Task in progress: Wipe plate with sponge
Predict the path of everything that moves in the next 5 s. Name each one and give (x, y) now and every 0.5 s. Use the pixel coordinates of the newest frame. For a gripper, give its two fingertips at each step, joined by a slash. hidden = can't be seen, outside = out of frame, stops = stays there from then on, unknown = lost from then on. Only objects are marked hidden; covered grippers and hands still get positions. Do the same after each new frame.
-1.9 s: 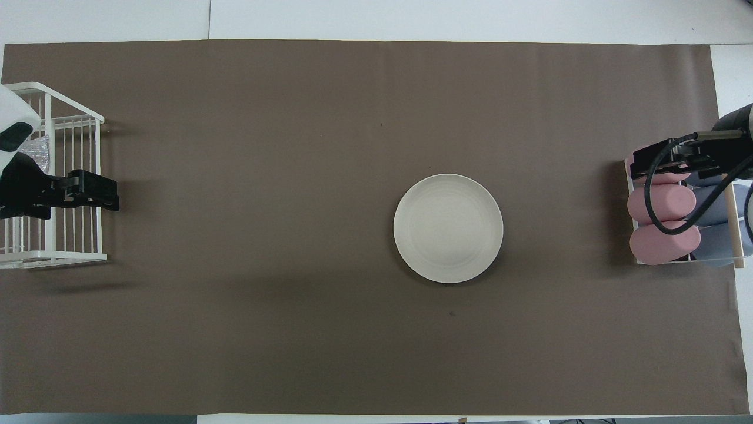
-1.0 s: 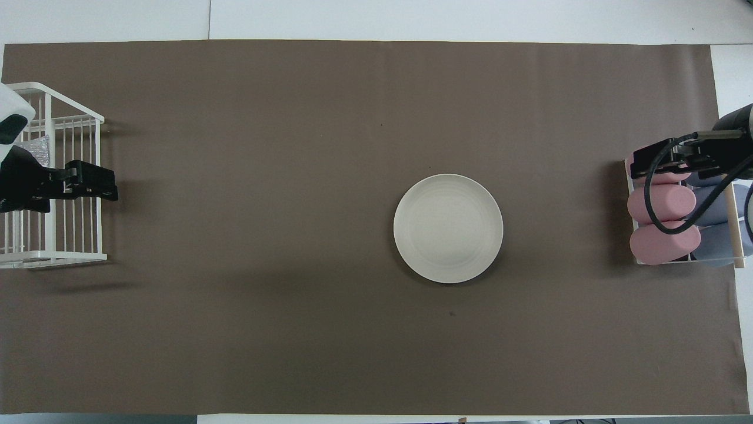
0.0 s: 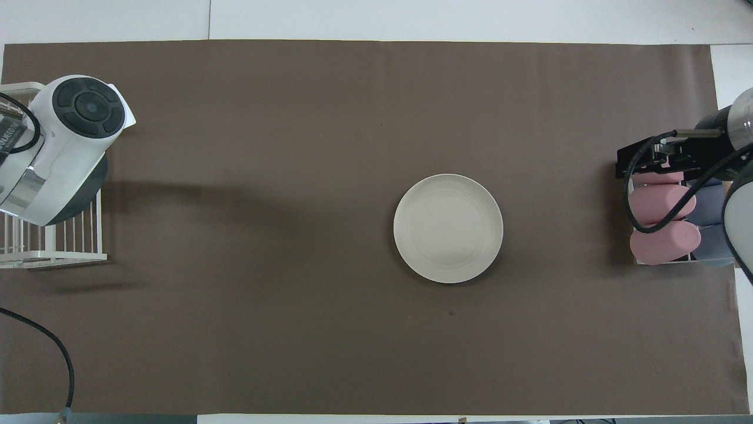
silver mesh sponge: hidden hidden hidden hidden hidden hidden (150, 178) (235, 169) (320, 190) (356, 216) (378, 233)
robot's left gripper: (69, 150)/(5, 132) (55, 148)/outside (55, 146)/outside (37, 147)/(13, 145) (31, 147)/(25, 147) (31, 141)/(27, 141) (148, 155)/(146, 156) (218, 142)/(217, 145) (323, 178)/(322, 180) (364, 208)/(363, 210) (362, 212)/(361, 213)
robot's right gripper: (685, 172)/(621, 170) (674, 175)/(610, 171) (669, 176)/(605, 172) (665, 177)/(601, 174) (661, 177)/(597, 175) (661, 180)/(597, 172) (649, 193)/(588, 170) (582, 221)/(543, 167) (486, 224)/(470, 162) (441, 267)/(423, 205) (427, 255)/(415, 195)

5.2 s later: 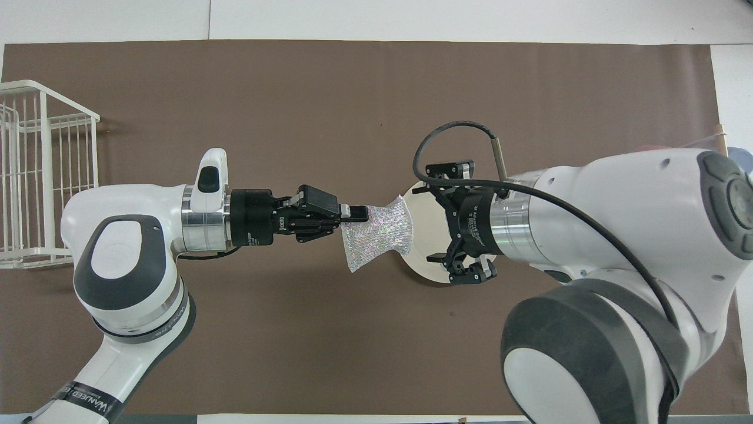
silver mesh sponge: (378, 233) (377, 237) (374, 245) (370, 248) (373, 249) (393, 249) (414, 239) (420, 239) (436, 233) (441, 231) (443, 231)
robot's left gripper: (362, 213)/(361, 214) (362, 215)/(362, 216) (362, 219)/(362, 220) (363, 223)/(363, 224) (362, 215)/(356, 231) (335, 213)/(322, 234) (271, 207)/(240, 225) (185, 211)/(133, 220) (122, 210)/(54, 215) (127, 193)/(62, 200) (133, 192)/(69, 199)
robot's right gripper: (412, 264)/(399, 205) (403, 272)/(391, 214) (391, 268)/(380, 215) (382, 243)/(380, 232) (386, 242)/(384, 235) (407, 241)/(405, 236) (430, 233)/(427, 229) (434, 230)/(431, 226) (442, 225)/(440, 221) (462, 216)/(459, 213) (461, 217)/(458, 213)

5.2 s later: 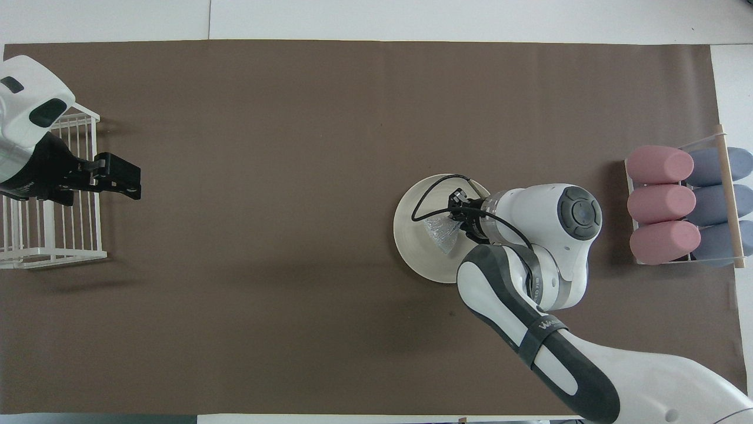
silver mesh sponge: (444, 231) (425, 242) (431, 240) (433, 238) (408, 252) (420, 242) (409, 233) (366, 239) (347, 251) stops
robot's left gripper: (133, 192)/(69, 199) (135, 189)/(73, 198) (150, 190)/(92, 200) (191, 189)/(151, 210) (221, 203)/(192, 222) (226, 211)/(209, 227) (254, 217)/(242, 232) (300, 232)/(291, 247) (332, 239)/(321, 254) (340, 241)/(333, 252) (341, 244)/(341, 245)
robot's right gripper: (446, 224)/(444, 220) (428, 236)/(425, 232) (465, 217)/(462, 213) (436, 231)/(433, 227) (421, 240)/(419, 237) (435, 231)/(433, 226) (438, 218)/(435, 213) (376, 238)/(374, 232) (372, 243)/(370, 237) (373, 242)/(371, 236) (377, 238)/(374, 232)

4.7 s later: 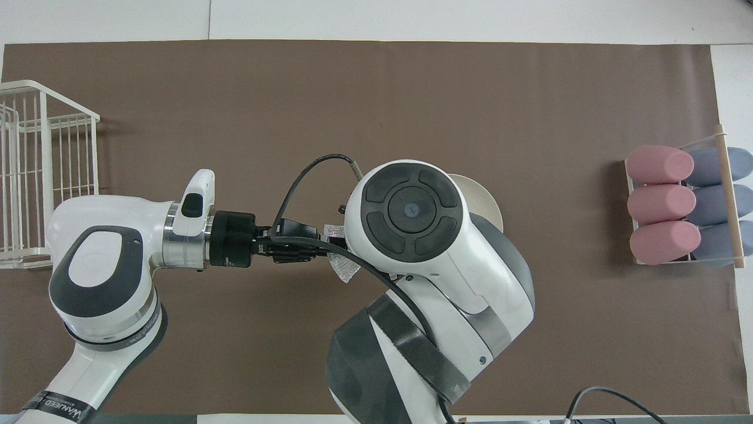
silver mesh sponge: (349, 250) (355, 248) (365, 244) (277, 222) (174, 204) (72, 204) hidden hidden hidden hidden hidden
robot's left gripper: (341, 243)/(339, 247) (343, 245)/(343, 246) (327, 239)/(326, 240) (258, 221)/(256, 222) (160, 201)/(158, 202) (42, 189)/(38, 189) outside (1, 160)/outside (25, 160)/(21, 160) (52, 158)/(14, 159) (70, 153)/(6, 157)
robot's right gripper: (375, 240)/(372, 234) (381, 237)/(378, 230) (492, 225)/(452, 190) (634, 212)/(568, 190) (682, 209)/(614, 204) (712, 209)/(646, 208) (726, 199)/(662, 198) (737, 187)/(673, 187) (734, 181)/(670, 182) (732, 181)/(669, 182) (721, 180)/(658, 182)

